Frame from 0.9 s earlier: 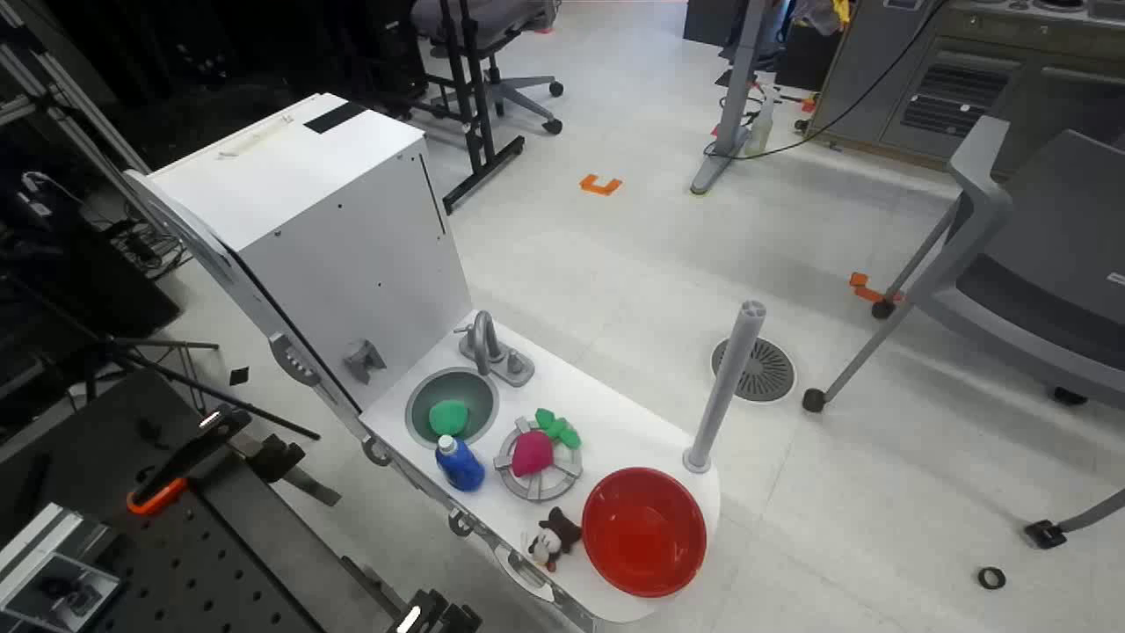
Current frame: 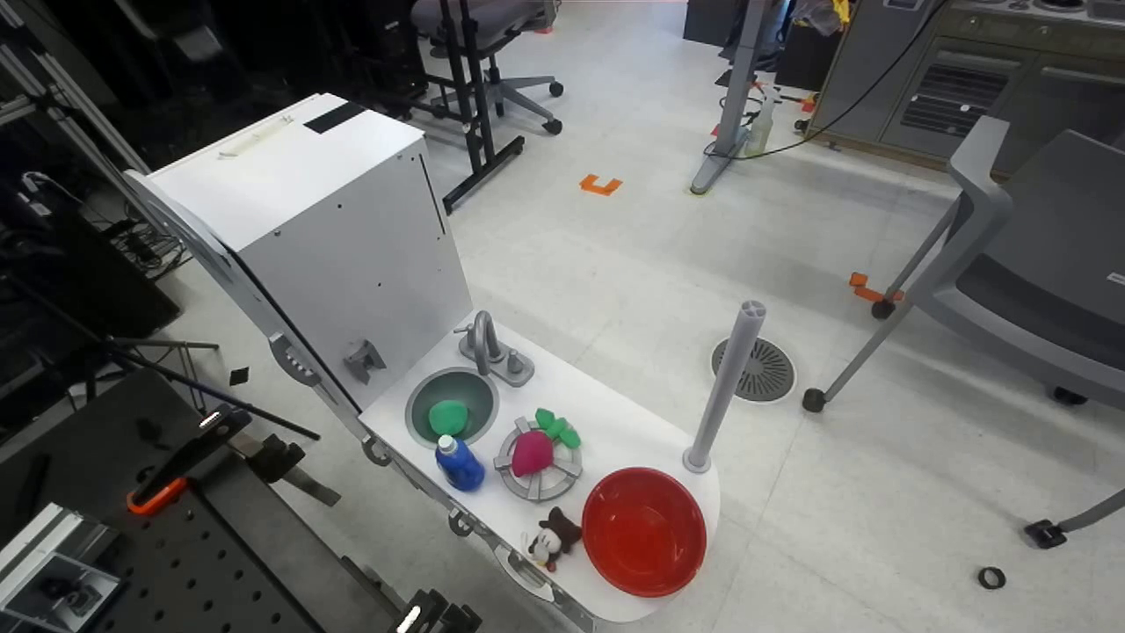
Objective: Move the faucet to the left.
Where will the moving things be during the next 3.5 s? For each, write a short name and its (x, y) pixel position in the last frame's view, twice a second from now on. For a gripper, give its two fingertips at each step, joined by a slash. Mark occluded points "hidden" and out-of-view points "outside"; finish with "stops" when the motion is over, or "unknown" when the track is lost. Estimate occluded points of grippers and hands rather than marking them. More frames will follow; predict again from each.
gripper: (242, 94)/(215, 57) (431, 284)/(393, 241) (474, 380)/(437, 347) (499, 382)/(465, 355) (495, 365)/(459, 344) (476, 356)/(440, 336) (465, 361)/(430, 338) (454, 382)/(423, 354)

